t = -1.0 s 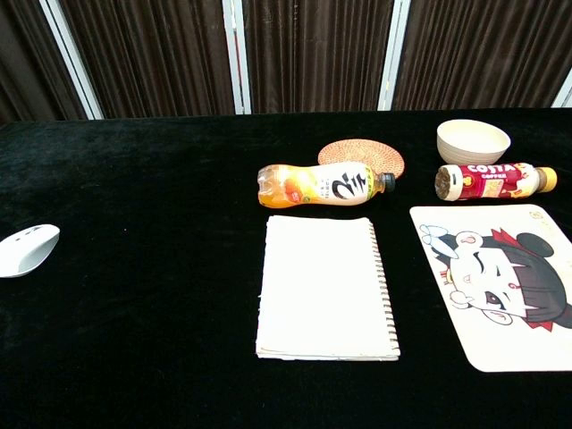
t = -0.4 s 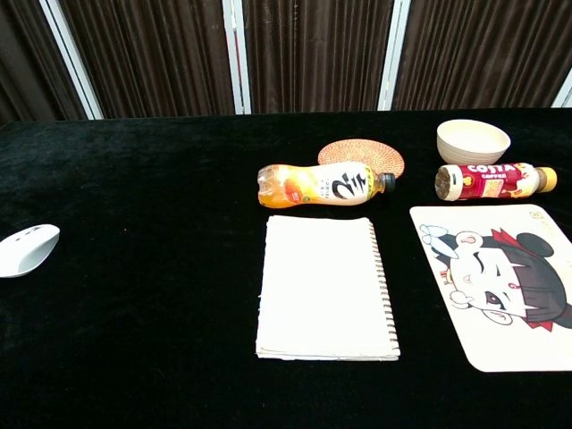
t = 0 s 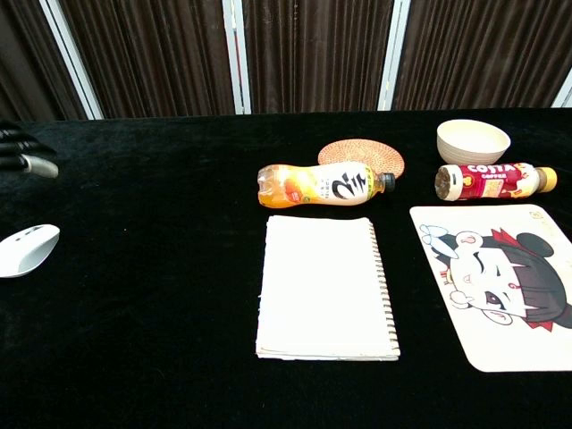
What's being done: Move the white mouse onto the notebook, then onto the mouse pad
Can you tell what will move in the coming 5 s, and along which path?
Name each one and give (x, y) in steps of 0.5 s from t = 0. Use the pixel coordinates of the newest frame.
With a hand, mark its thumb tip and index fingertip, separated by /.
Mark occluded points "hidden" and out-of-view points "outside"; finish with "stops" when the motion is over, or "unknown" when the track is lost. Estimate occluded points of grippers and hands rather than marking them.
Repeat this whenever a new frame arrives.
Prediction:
white computer mouse: (26, 251) (26, 251) (31, 249) (41, 242) (104, 231) (229, 231) (302, 256) (314, 263) stops
left robot hand: (0, 234)/(55, 173) (0, 266)/(75, 219) (0, 273)/(77, 231) (11, 270)/(71, 237) (78, 260)/(131, 227) (202, 258)/(257, 230) (269, 270)/(362, 246) (260, 213)/(364, 157) (183, 148)/(257, 55) outside outside

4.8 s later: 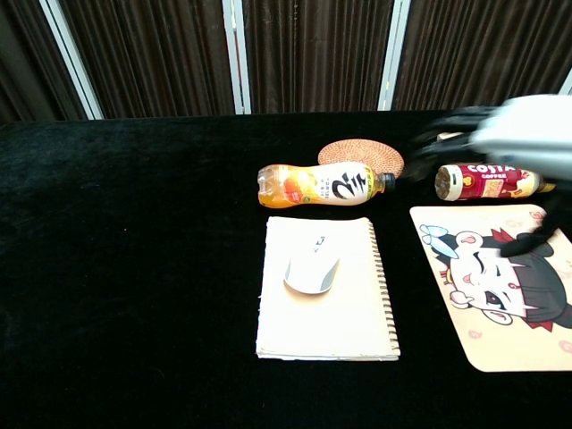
white computer mouse: (314, 263) (314, 263) (314, 263) (314, 263) (312, 263) (318, 254) (393, 223) (503, 241) (509, 269) (506, 274) (506, 274)
right robot hand: (503, 251)/(409, 177) (423, 260)/(331, 206) (358, 269)/(268, 233) (353, 278)/(267, 250) (344, 276)/(269, 256) (340, 264)/(284, 250) (415, 231)/(356, 219) (535, 241)/(472, 240) (541, 269)/(478, 269) (562, 262)/(468, 257) (568, 191)/(509, 153)

